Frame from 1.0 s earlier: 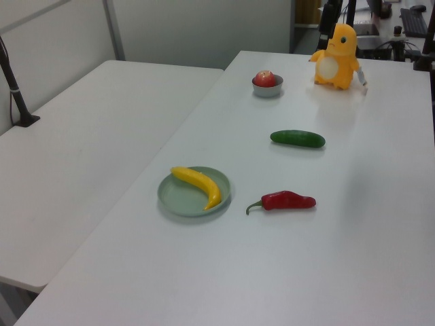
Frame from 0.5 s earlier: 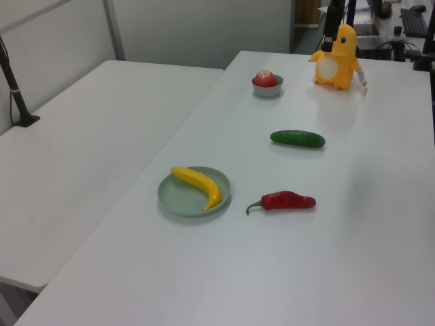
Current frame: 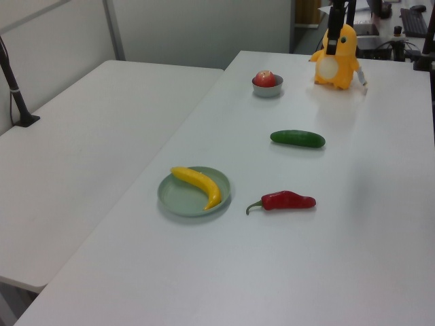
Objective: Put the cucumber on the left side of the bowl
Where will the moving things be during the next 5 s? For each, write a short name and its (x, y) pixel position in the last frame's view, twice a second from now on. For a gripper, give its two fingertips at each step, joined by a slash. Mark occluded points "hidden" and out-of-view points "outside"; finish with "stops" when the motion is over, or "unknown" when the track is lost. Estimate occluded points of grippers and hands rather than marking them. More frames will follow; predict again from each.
green cucumber: (298, 139) (298, 139) (298, 139) (298, 139) (298, 138) (296, 134) (289, 117) (278, 98) (269, 99) (267, 100) (267, 105)
gripper: (333, 43)/(331, 54) (334, 62)/(339, 73) (314, 86)/(316, 98) (302, 106)/(301, 120) (302, 122)/(302, 136) (302, 132)/(301, 141) (294, 114)/(291, 121) (284, 95)/(280, 102) (273, 98)/(269, 105) (273, 97)/(269, 105) (275, 92)/(268, 106)

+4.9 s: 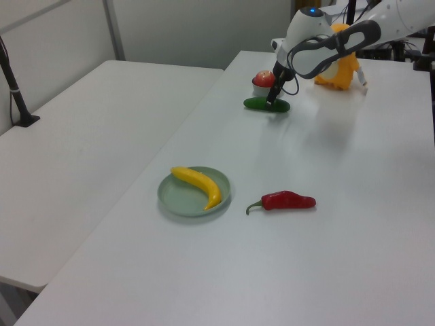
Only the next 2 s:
gripper: (275, 94)/(268, 107) (275, 80)/(267, 93) (305, 51)/(292, 60) (344, 32)/(334, 42) (357, 36)/(350, 46)

